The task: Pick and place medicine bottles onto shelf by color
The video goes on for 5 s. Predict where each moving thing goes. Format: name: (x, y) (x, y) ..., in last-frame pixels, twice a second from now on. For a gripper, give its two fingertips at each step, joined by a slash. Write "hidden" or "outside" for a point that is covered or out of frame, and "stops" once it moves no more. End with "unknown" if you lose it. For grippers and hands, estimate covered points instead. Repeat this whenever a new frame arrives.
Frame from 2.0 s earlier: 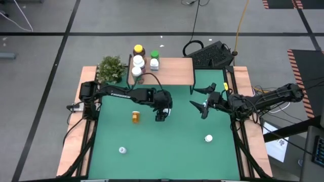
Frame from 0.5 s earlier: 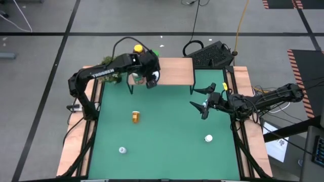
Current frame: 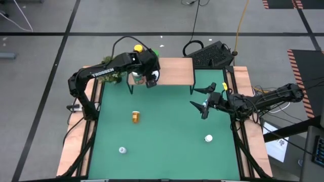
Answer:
white bottle with blue label: (207, 105) (207, 105) (207, 105) (207, 105) (207, 105) (207, 105) (210, 106) (208, 102) (197, 105) (190, 111) (183, 116)
robot's left gripper: (154, 70)/(155, 76) (154, 70)/(155, 77) (155, 68)/(157, 75) (150, 89)/(152, 97) (163, 118)/(165, 124) (161, 117)/(162, 122) (161, 114)/(162, 120) (160, 114)/(162, 120) (162, 109)/(164, 114) (182, 108)/(185, 118) (184, 106)/(187, 115)
robot's right gripper: (190, 101)/(194, 89) (190, 101)/(194, 89) (191, 100)/(195, 89) (188, 102)/(192, 92) (200, 103)/(207, 97) (209, 101)/(218, 98) (205, 104)/(213, 104) (205, 107)/(211, 105) (193, 108)/(197, 102) (184, 115)/(188, 107) (182, 118)/(186, 110)

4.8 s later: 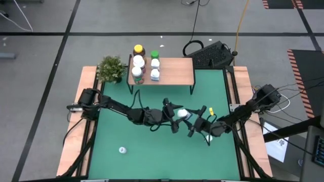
white bottle with blue label: (185, 114) (181, 118) (178, 121) (175, 123) (174, 124) (174, 125) (176, 120) (178, 116) (177, 95) (173, 67) (171, 63)
robot's left gripper: (183, 106)/(187, 116) (185, 108)/(187, 115) (183, 113)/(184, 119) (178, 123)/(178, 129) (176, 122)/(176, 128) (176, 122)/(176, 128) (176, 119)/(176, 126) (174, 115)/(174, 127) (164, 110)/(167, 121) (160, 115)/(163, 123) (160, 116)/(163, 123)
robot's right gripper: (181, 118)/(185, 110) (182, 117)/(187, 109) (183, 125)/(186, 114) (184, 129)/(185, 118) (178, 129)/(178, 118) (173, 130)/(173, 121) (174, 127)/(174, 120) (177, 123)/(177, 117) (177, 100)/(178, 93) (171, 67)/(173, 61) (168, 60)/(170, 55)

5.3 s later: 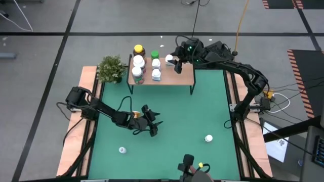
robot's left gripper: (160, 114)/(163, 122) (160, 114)/(163, 122) (160, 114)/(163, 122) (160, 115)/(163, 122) (160, 120)/(162, 128) (159, 112)/(163, 119) (172, 122)/(174, 130) (186, 131)/(187, 139) (190, 138)/(190, 147) (188, 137)/(189, 146) (187, 136)/(188, 144)
robot's right gripper: (168, 61)/(170, 55) (168, 61)/(170, 55) (169, 59)/(172, 51) (164, 80)/(166, 71) (173, 101)/(175, 93) (184, 119)/(185, 112) (198, 140)/(196, 133) (214, 145)/(212, 138) (224, 153)/(224, 146) (222, 149)/(222, 142) (212, 143)/(212, 135)

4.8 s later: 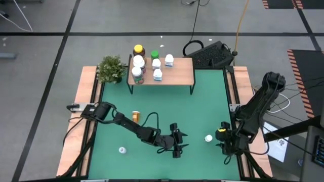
small white bottle: (209, 139) (206, 142) (199, 141) (192, 141) (190, 141) (190, 145) (192, 141) (195, 129) (195, 122) (195, 121) (194, 118)
robot's left gripper: (188, 135)/(189, 144) (187, 136)/(188, 145) (187, 136)/(188, 145) (188, 138)/(188, 147) (188, 138)/(189, 147) (189, 139)/(189, 145) (193, 143)/(191, 149) (194, 128)/(194, 133) (195, 120)/(194, 125) (195, 121)/(194, 126) (194, 118)/(194, 125)
robot's right gripper: (216, 145)/(216, 138) (208, 147)/(208, 139) (198, 144)/(199, 139) (189, 146)/(188, 140) (187, 144)/(187, 139) (188, 145)/(187, 138) (196, 149)/(191, 137) (190, 133)/(189, 121) (193, 129)/(192, 117) (196, 125)/(195, 116) (194, 120)/(194, 115)

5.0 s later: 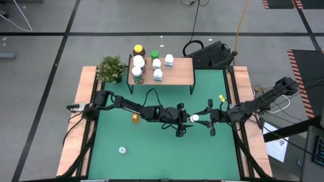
small white bottle: (194, 118) (188, 98) (181, 88) (175, 77) (169, 69) stops
robot's left gripper: (194, 118)/(194, 125) (174, 104)/(176, 114) (162, 103)/(164, 109) (160, 104)/(163, 110) (161, 103)/(163, 109) (160, 104)/(162, 109) (157, 103)/(160, 108) (158, 101)/(161, 106) (158, 100)/(161, 106) (158, 102)/(161, 108) (145, 103)/(149, 108)
robot's right gripper: (194, 120)/(194, 115) (188, 101)/(188, 96) (171, 77)/(172, 72) (168, 70)/(169, 65) (168, 69)/(169, 65) (169, 68)/(170, 61) (168, 81)/(169, 76) (166, 77)/(167, 74) (162, 76)/(163, 74) (162, 77)/(162, 74) (169, 89)/(169, 86)

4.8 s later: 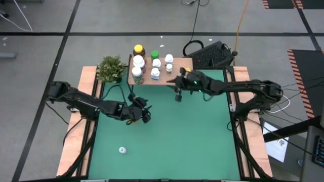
orange pill bottle with white cap: (136, 117) (136, 117) (136, 117) (137, 117) (141, 117) (149, 117) (156, 118) (158, 118) (159, 117) (160, 116) (161, 114)
robot's left gripper: (149, 100)/(153, 106) (136, 108)/(141, 112) (136, 114)/(141, 118) (133, 113)/(141, 118) (134, 116)/(139, 118) (148, 111)/(152, 116) (160, 114)/(162, 121) (160, 115)/(162, 121) (160, 114)/(162, 121) (162, 112)/(164, 119) (162, 111)/(164, 118)
robot's right gripper: (166, 84)/(166, 81) (175, 93)/(175, 89) (175, 99)/(176, 91) (175, 98)/(176, 89) (175, 97)/(176, 88) (175, 105)/(175, 96) (172, 121)/(167, 109) (165, 122)/(161, 110) (164, 122)/(161, 111) (163, 120)/(160, 109) (163, 118)/(161, 110)

